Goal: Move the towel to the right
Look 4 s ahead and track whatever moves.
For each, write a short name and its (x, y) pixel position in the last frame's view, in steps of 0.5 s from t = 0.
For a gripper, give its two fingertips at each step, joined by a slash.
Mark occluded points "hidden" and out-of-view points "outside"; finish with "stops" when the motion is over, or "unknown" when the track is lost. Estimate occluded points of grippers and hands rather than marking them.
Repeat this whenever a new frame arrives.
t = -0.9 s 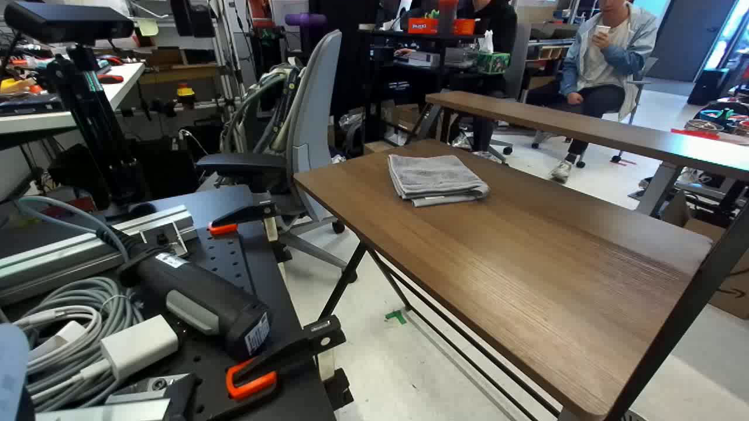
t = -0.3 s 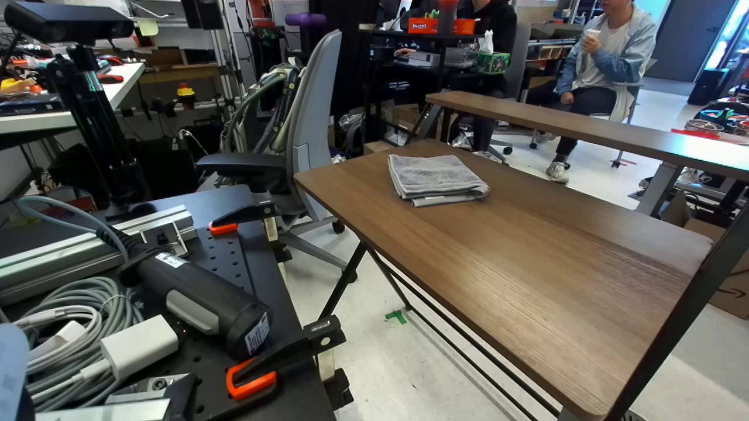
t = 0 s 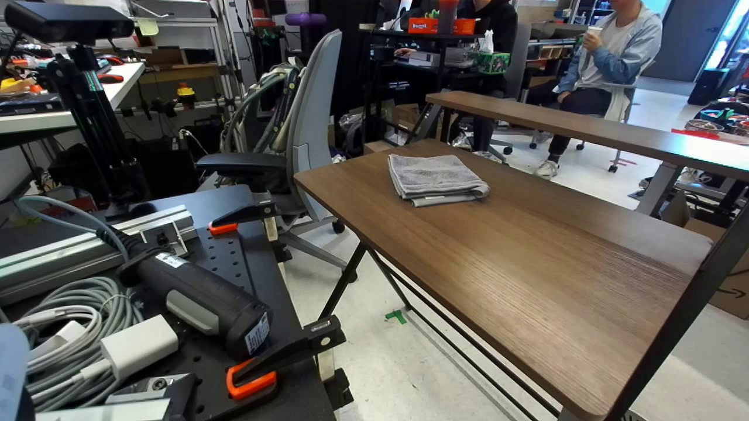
folded gray towel: (437, 179) (437, 179) (437, 179) (437, 179) (437, 179) (437, 179) (443, 180) (473, 198) (507, 219)
gripper: (280, 11)/(265, 7) (364, 61)/(353, 45) (391, 105)/(383, 86) (394, 118)/(385, 99) (410, 151)/(401, 130) (419, 174)/(411, 153) (431, 189)/(423, 168) (456, 209)/(448, 186) (504, 247)/(498, 217)

